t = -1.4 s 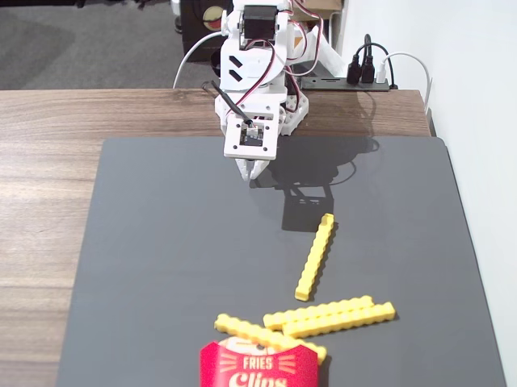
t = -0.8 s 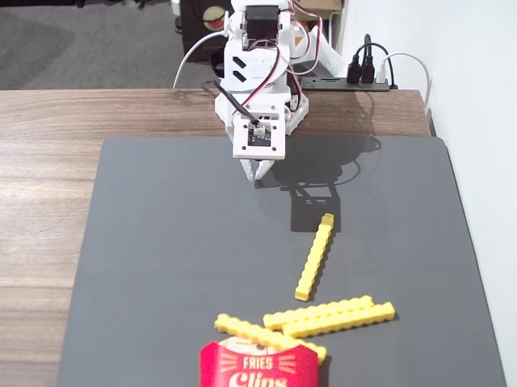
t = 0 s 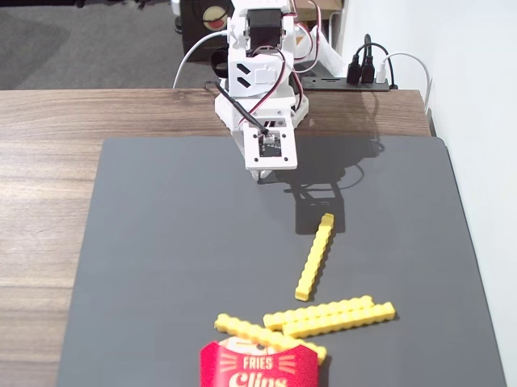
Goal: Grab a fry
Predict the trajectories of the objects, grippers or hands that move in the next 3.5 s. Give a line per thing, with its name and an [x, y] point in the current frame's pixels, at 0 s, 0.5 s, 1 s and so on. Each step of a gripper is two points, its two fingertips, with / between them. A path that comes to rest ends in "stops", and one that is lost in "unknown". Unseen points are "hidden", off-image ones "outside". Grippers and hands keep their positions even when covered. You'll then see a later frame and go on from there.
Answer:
yellow crinkle fry: [315, 257] [315, 257] [315, 257] [315, 257] [311, 250] [306, 240] [269, 199] [238, 167]
gripper: [259, 177]/[259, 177] [287, 169]/[287, 169] [304, 200]/[326, 203] [309, 235]/[338, 240] [315, 242]/[342, 247] [315, 240]/[321, 240] [270, 185]/[277, 185] [230, 164]/[236, 164]

